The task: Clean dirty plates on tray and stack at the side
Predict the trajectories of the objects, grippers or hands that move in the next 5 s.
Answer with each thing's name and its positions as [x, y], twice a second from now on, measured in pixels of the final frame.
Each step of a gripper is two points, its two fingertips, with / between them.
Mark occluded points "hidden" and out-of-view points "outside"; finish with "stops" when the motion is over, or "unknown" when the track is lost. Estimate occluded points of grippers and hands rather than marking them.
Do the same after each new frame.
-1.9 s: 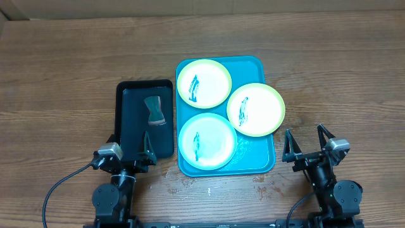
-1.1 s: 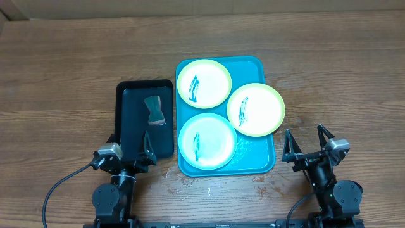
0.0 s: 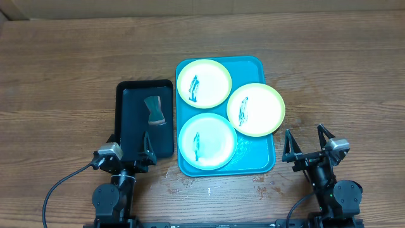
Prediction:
robot's left gripper: [115, 136]/[145, 132] [115, 136]/[145, 132] [115, 136]/[145, 132] [115, 136]/[145, 132] [115, 136]/[145, 132] [115, 136]/[145, 132] [115, 136]/[145, 132] [115, 136]/[145, 132] [116, 127]/[146, 128] [114, 114]/[148, 109] [122, 118]/[154, 109]
robot's right gripper: [287, 131]/[318, 126] [287, 131]/[318, 126] [287, 131]/[318, 126] [287, 131]/[318, 126] [287, 131]/[318, 126] [287, 131]/[318, 126] [287, 131]/[318, 126] [287, 131]/[318, 126] [285, 131]/[313, 124] [290, 131]/[319, 131] [265, 131]/[285, 133]

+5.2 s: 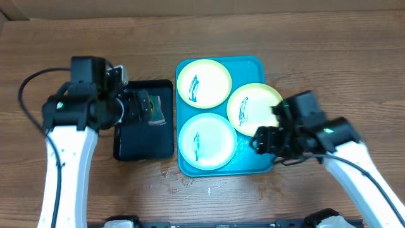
green sponge: [154, 111] [154, 111] [156, 114] [149, 107] [151, 109] [156, 91] [189, 104] [217, 141] [214, 143] [216, 141] [224, 144]
light blue plate: [208, 141] [208, 141] [208, 141] [208, 141] [208, 141] [208, 141] [212, 144] [215, 144] [218, 144] [220, 144] [222, 143]
yellow plate: [256, 110] [256, 110] [256, 110] [256, 110] [256, 110] [256, 110] [257, 109] [260, 107] [261, 106] [262, 105] [264, 103]
robot's left gripper: [125, 114]/[152, 106] [146, 111]/[158, 106] [158, 116]/[158, 116] [150, 105]/[150, 105] [153, 115]/[153, 115] [158, 80]/[158, 80] [194, 95]/[194, 95] [222, 141]/[222, 141] [207, 137]/[207, 137] [224, 138]/[224, 138] [207, 143]/[207, 143]
robot's right gripper: [249, 146]/[270, 148] [237, 150]/[257, 150] [238, 146]/[261, 147] [232, 146]/[252, 145] [231, 145]/[250, 145] [233, 147]/[248, 147] [241, 146]/[242, 146] [245, 147]/[245, 147] [246, 147]/[247, 147] stops

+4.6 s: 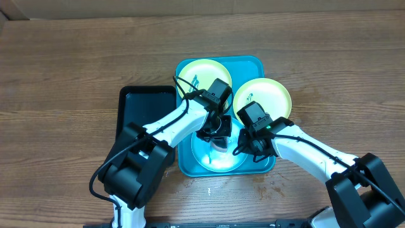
green sponge: [220, 141] [225, 145] [231, 149] [222, 153] [208, 147] [206, 144] [210, 146] [210, 142] [193, 126] [167, 118] [152, 128]
robot's left gripper: [223, 139]/[223, 139] [206, 143]/[206, 143] [237, 147]/[237, 147] [224, 155]/[224, 155] [197, 141]/[197, 141] [221, 134]/[221, 134] [234, 151]/[234, 151] [203, 138]/[203, 138] [193, 116]/[193, 116] [159, 108]/[159, 108] [146, 133]/[157, 130]

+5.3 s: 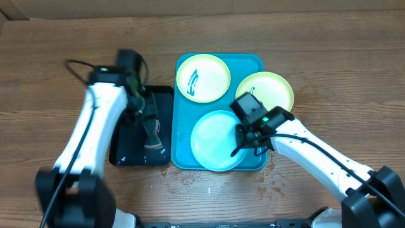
light blue plate: [220, 141] [162, 115] [150, 117] [145, 121] [143, 122] [142, 122] [143, 121] [163, 107] [251, 75] [344, 111] [306, 121]
robot's left gripper: [137, 120]/[152, 115] [93, 99]/[130, 84] [85, 114]/[124, 101] stops
robot's right gripper: [247, 138]/[247, 138] [185, 102]/[186, 102] [174, 109]/[174, 109] [168, 118]/[168, 118] [170, 116]/[170, 116] [170, 116]/[170, 116] [170, 116]/[170, 116] [189, 109]/[189, 109] [303, 82]/[303, 82] [359, 142]/[359, 142] [313, 144]/[320, 150]

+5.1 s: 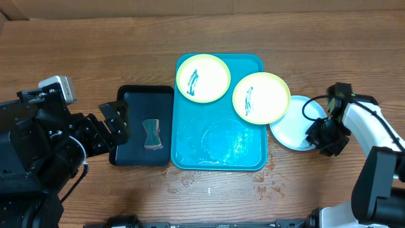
green sponge: [152, 134] [152, 134] [152, 134] [152, 134] [152, 134] [153, 134] [156, 134] [157, 134] [156, 131] [156, 129] [167, 127]
yellow plate: [261, 98] [261, 98] [259, 104] [235, 118] [221, 130] stops
robot's left gripper: [86, 117]/[125, 103] [87, 117]/[126, 104] [100, 121]/[139, 114] [110, 119]/[139, 113] [120, 126]/[145, 119] [148, 137]/[153, 135] [155, 135]/[155, 135] [151, 130]/[159, 128] [155, 134]/[155, 134] [158, 128]/[158, 128] [160, 134]/[160, 134]
robot's right gripper: [310, 146]/[320, 152] [291, 90]/[306, 96] [284, 110]/[285, 110] [254, 123]/[254, 123] [247, 132]/[254, 133] [253, 124]/[262, 125] [255, 126]/[262, 127] [255, 126]/[262, 126] [255, 126]/[262, 127] [254, 124]/[261, 125] [257, 120]/[264, 122]

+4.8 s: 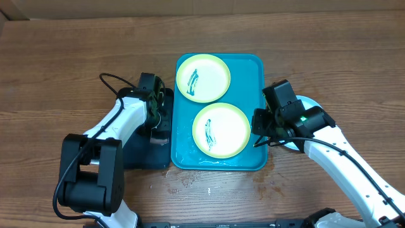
green sponge: [159, 132] [178, 120] [197, 107] [202, 124] [203, 132] [210, 134] [213, 144] [200, 129] [200, 124] [163, 127] [146, 133]
yellow plate: [221, 130] [221, 130] [221, 130] [219, 132] [217, 132] [217, 131] [216, 133] [215, 132] [216, 132] [217, 133] [214, 125]
robot's left gripper: [160, 131]/[160, 131] [161, 107]/[161, 107] [197, 102]/[197, 102] [217, 131]/[217, 131] [190, 127]/[190, 127] [223, 131]/[223, 131] [212, 143]/[212, 143] [193, 124]/[193, 124] [209, 124]/[210, 124] [135, 107]/[135, 107] [135, 134]/[149, 130]
robot's right gripper: [254, 123]/[261, 124] [256, 120]/[266, 121] [246, 129]/[249, 130] [244, 132]/[244, 132] [243, 133]/[243, 133] [244, 133]/[244, 133] [243, 134]/[243, 134] [243, 134]/[243, 134] [243, 134]/[243, 134] [244, 134]/[244, 134] [250, 135]/[250, 135]

